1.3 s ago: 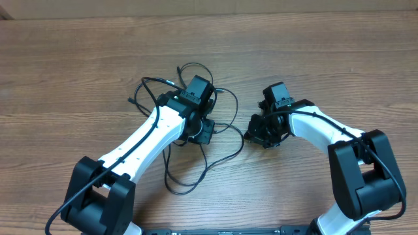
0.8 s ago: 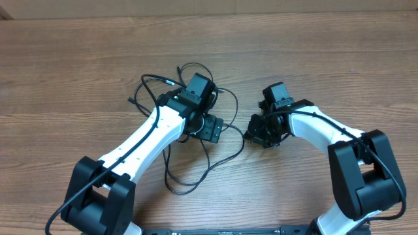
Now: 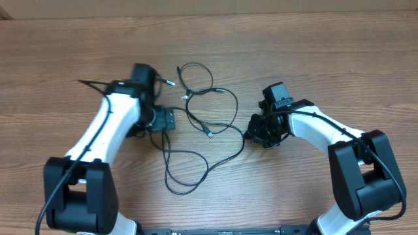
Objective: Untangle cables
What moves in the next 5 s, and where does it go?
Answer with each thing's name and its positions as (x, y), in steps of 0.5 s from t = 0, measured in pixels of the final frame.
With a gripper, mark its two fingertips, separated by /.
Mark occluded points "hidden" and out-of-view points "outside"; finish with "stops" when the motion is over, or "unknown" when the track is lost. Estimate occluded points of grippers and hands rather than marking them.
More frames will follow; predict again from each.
robot's left gripper: (140, 131)/(170, 125) (178, 115)/(178, 115) (187, 126)/(188, 125) (186, 135)/(187, 135) (188, 140)/(191, 140) (184, 145)/(184, 145) (168, 150)/(179, 144) (174, 152)/(185, 146) (178, 152)/(184, 148) (183, 154)/(190, 148) (199, 155)/(201, 154)

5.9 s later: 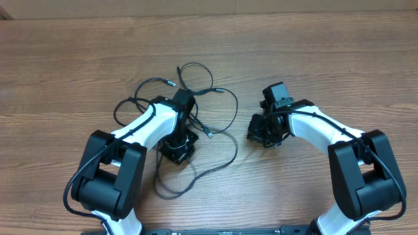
short black USB cable: (169, 142) (164, 139) (167, 136) (169, 134) (169, 134) (168, 134) (168, 134) (168, 135) (171, 128) (183, 94) (182, 65)
long black USB cable: (182, 132) (177, 130) (179, 128) (180, 127) (180, 127) (180, 127) (180, 127) (180, 127) (180, 125) (186, 104) (184, 95)
robot's left gripper: (185, 161)/(186, 161) (172, 150)/(172, 150) (180, 142)/(180, 142) (188, 129)/(188, 129) (171, 129)/(181, 125) (165, 133)/(178, 124) (159, 142)/(170, 130) (169, 137)/(169, 137) (190, 135)/(190, 135) (207, 74)/(208, 74) (174, 15)/(174, 15)
robot's right gripper: (250, 138)/(251, 138) (244, 134)/(254, 138) (233, 143)/(243, 148) (227, 143)/(228, 143) stops

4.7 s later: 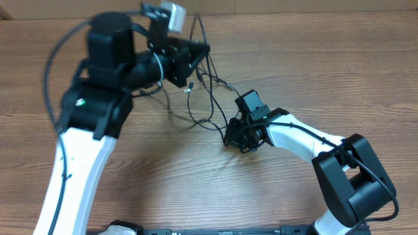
short black USB cable: (189, 75) (178, 59) (171, 127) (173, 140) (175, 152) (177, 159) (177, 156) (176, 155) (176, 155) (178, 154) (180, 150)
long black USB cable: (189, 91) (180, 98) (173, 99) stops
robot's left gripper: (206, 45)/(206, 45) (140, 13)/(140, 13) (127, 72)/(127, 72) (150, 116)/(150, 116) (169, 157)/(169, 157) (179, 162)/(183, 161) (187, 159)/(194, 160) (184, 160)/(191, 160) (176, 159)/(184, 157) (183, 166)/(196, 164) (195, 161)/(207, 159)

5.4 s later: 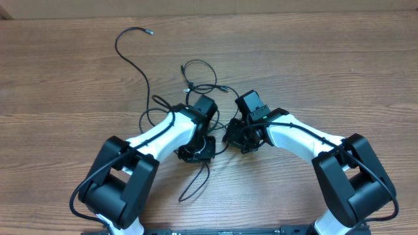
short black USB cable: (182, 147) (180, 144) (180, 143) (179, 140) (150, 89) (80, 70) (39, 80) (52, 100) (78, 107) (92, 113) (91, 116)
robot's left gripper: (200, 162)/(208, 161) (203, 164)/(203, 164) (205, 157)/(205, 157) (204, 150)/(204, 150) (158, 86)/(158, 86) (64, 53)/(64, 53) (53, 77)/(53, 77) (86, 102)/(87, 102) (73, 113)/(102, 102) (65, 100)/(94, 85) (84, 110)/(94, 104)

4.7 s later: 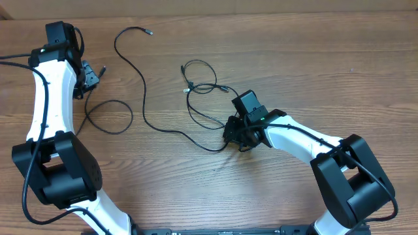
short black USB cable: (91, 115) (90, 116) (88, 113) (69, 110) (56, 114) stops
robot's left gripper: (77, 94)/(85, 90) (79, 120)/(94, 111) (90, 119)/(91, 119) (69, 112)/(70, 112) (52, 119)/(53, 118) (37, 78)/(61, 60) (43, 77)/(65, 58) stops
robot's right gripper: (226, 136)/(230, 137) (226, 136)/(230, 137) (226, 136)/(230, 137) (226, 136)/(230, 137) (226, 135)/(230, 136) (218, 130)/(234, 137) (212, 126)/(237, 136) (213, 127)/(238, 137) (220, 133)/(233, 138) (212, 128)/(236, 138) (212, 128)/(236, 137)

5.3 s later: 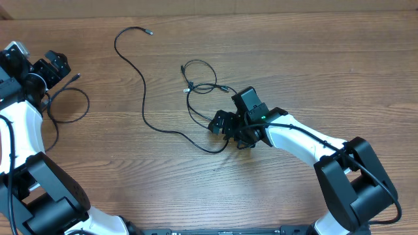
robot's left gripper: (43, 77)/(65, 58) (43, 77)/(65, 58) (43, 77)/(65, 58) (39, 72)/(61, 53) (77, 113)/(92, 89) (114, 124)/(134, 103) (155, 114)/(181, 105) (177, 112)/(205, 110) (183, 108)/(209, 106) (199, 114)/(199, 114) (207, 94)/(213, 93)
robot's right gripper: (212, 128)/(236, 137) (212, 128)/(236, 138) (212, 127)/(236, 137) (210, 124)/(235, 133) (210, 124)/(235, 133) (211, 124)/(235, 133) (210, 125)/(234, 134) (248, 106)/(267, 123) (276, 100)/(296, 117) stops

